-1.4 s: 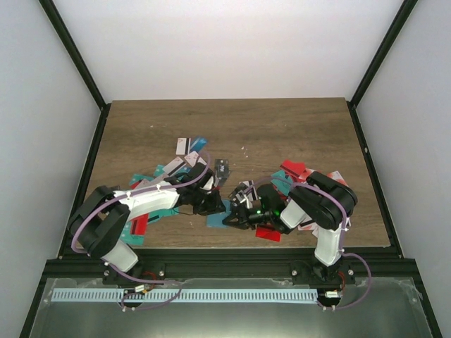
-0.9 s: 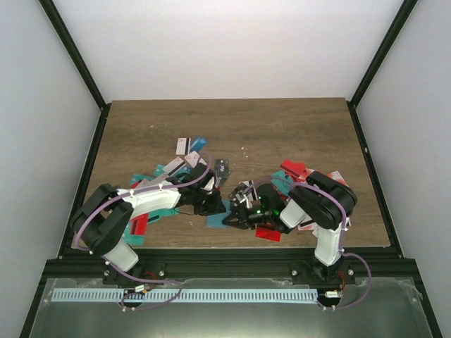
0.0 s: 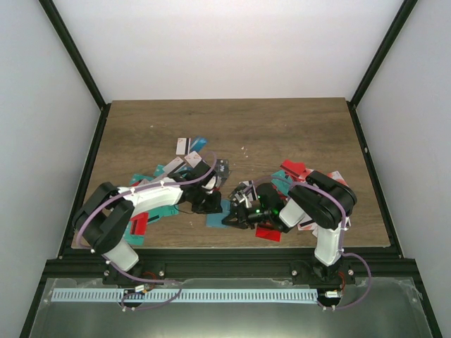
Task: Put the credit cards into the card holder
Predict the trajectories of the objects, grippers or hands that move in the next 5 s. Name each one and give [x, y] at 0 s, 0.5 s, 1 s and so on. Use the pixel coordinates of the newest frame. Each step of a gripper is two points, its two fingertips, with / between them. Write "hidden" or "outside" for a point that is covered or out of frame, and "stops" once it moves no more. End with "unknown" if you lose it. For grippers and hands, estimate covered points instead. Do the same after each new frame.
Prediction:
robot's left gripper: [220, 211]/[221, 211] [219, 212]/[219, 212] [217, 210]/[218, 210] [217, 209]/[217, 209] [215, 209]/[216, 209] [213, 209]/[213, 209] [212, 211]/[212, 211] [212, 212]/[212, 212] stops

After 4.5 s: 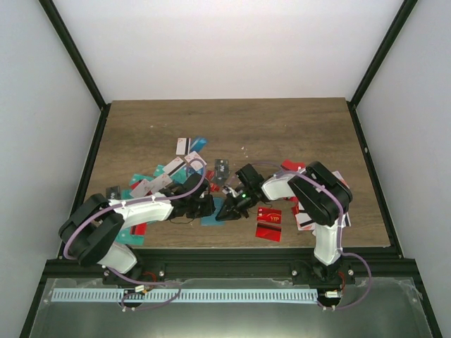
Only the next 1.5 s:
robot's left gripper: [212, 214]/[213, 214] [210, 216]/[212, 216] [198, 233]/[203, 233] [191, 224]/[200, 222]
robot's right gripper: [218, 220]/[218, 220] [218, 219]/[218, 219] [217, 219]/[217, 219] [217, 210]/[223, 211]

